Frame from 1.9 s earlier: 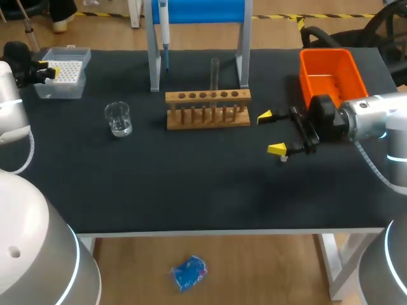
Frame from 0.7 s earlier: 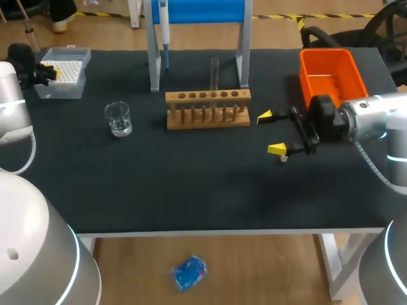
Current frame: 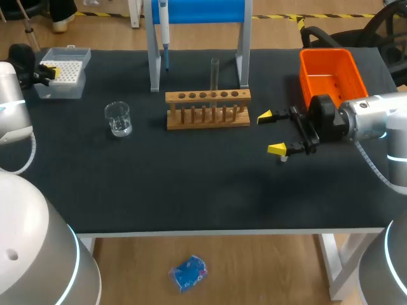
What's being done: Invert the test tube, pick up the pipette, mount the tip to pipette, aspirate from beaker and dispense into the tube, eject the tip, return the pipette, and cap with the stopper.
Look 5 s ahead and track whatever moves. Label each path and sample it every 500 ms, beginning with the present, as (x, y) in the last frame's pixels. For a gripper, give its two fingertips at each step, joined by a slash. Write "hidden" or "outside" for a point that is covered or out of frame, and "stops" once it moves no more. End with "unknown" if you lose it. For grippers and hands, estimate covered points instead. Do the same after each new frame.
translucent blue pipette tip: hidden hidden hidden (55, 71) (58, 66) (80, 67) (102, 68) (129, 79) (159, 96) (172, 101) (199, 109)
robot's left gripper: (56, 69)/(59, 70) (57, 69)/(59, 70) (56, 68)/(58, 68) (54, 62)/(56, 63) (53, 53)/(54, 54) (58, 42)/(60, 43) (92, 47)/(93, 48) (147, 79)/(148, 81) (162, 85)/(163, 86) (169, 88)/(169, 89) (205, 99)/(206, 101)
robot's right gripper: (266, 148)/(256, 123) (266, 148)/(256, 123) (266, 148)/(256, 123) (266, 148)/(256, 123) (266, 148)/(256, 123) (266, 148)/(256, 123) (266, 148)/(256, 123) (266, 148)/(256, 123) (266, 148)/(256, 123) (266, 148)/(256, 122) (254, 147)/(245, 122)

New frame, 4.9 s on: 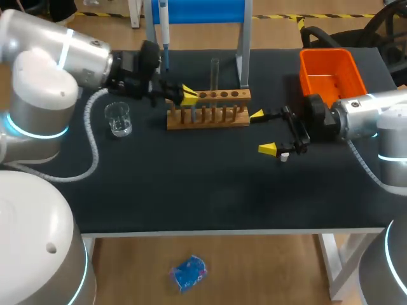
translucent blue pipette tip: (193, 108) (226, 114) (226, 116) (227, 119) (228, 122) (229, 123) (230, 125) (233, 127) (248, 134) (260, 139) (265, 142)
robot's left gripper: (197, 97)/(198, 99) (229, 103)/(230, 105) (231, 105)/(232, 107) (231, 109)/(231, 111) (234, 111)/(234, 113) (235, 112)/(235, 114) (235, 113)/(235, 115) (231, 94)/(235, 110) (203, 75)/(215, 101) (194, 74)/(208, 97) (187, 68)/(204, 90)
robot's right gripper: (256, 148)/(247, 122) (245, 146)/(237, 120) (243, 145)/(235, 119) (231, 137)/(224, 110) (224, 130)/(219, 113) (220, 125)/(218, 117) (220, 124)/(220, 122) (221, 123)/(220, 122) (233, 132)/(232, 130) (258, 145)/(257, 143) (261, 147)/(260, 145)

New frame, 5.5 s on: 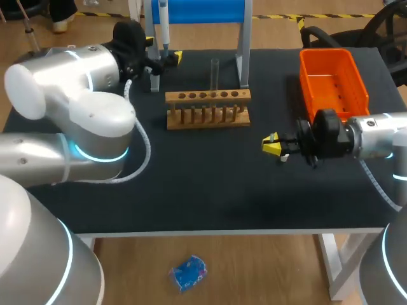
robot's left gripper: (155, 40)/(180, 53) (157, 29)/(185, 37) (159, 28)/(188, 35) (154, 22)/(183, 27) (159, 18)/(172, 20) (158, 17)/(170, 19) (158, 15)/(169, 16) (157, 15)/(167, 16) (158, 15)/(168, 16) (158, 15)/(167, 16) (158, 12)/(166, 13)

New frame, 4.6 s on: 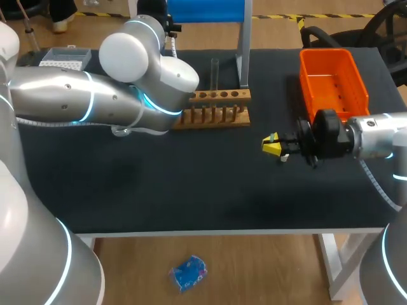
white and blue pipette: hidden hidden hidden hidden (183, 16) (194, 30) (203, 41) (212, 48) (225, 53) (242, 57) (246, 59)
robot's left gripper: (159, 15)/(167, 16) (158, 9)/(166, 10) outside outside (183, 1)/(191, 4) (195, 18)/(202, 24) (209, 31)/(214, 37) (213, 34)/(216, 41) (237, 43)/(239, 50) (254, 46)/(256, 54) (252, 49)/(254, 56)

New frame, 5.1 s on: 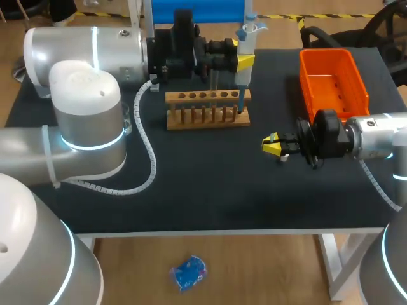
translucent blue pipette tip: (270, 146) (252, 136) (237, 126) (238, 126) stops
robot's right gripper: (261, 147)/(260, 145) (242, 137)/(242, 135) (228, 128)/(227, 126) (228, 129)/(227, 127) (229, 126)/(229, 124) stops

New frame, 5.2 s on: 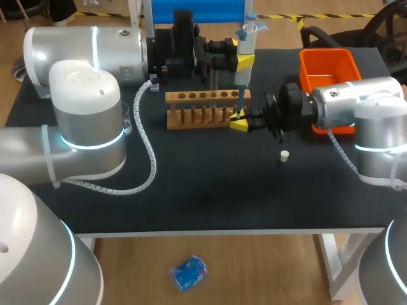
robot's right gripper: (228, 124)/(227, 122) (228, 125)/(227, 123) (227, 123)/(227, 121) (226, 121)/(226, 119) (227, 120)/(226, 118) (227, 119)/(227, 117) (228, 118)/(227, 116) (227, 116)/(227, 115) (226, 116)/(226, 114) (226, 115)/(226, 113) (226, 119)/(226, 110)

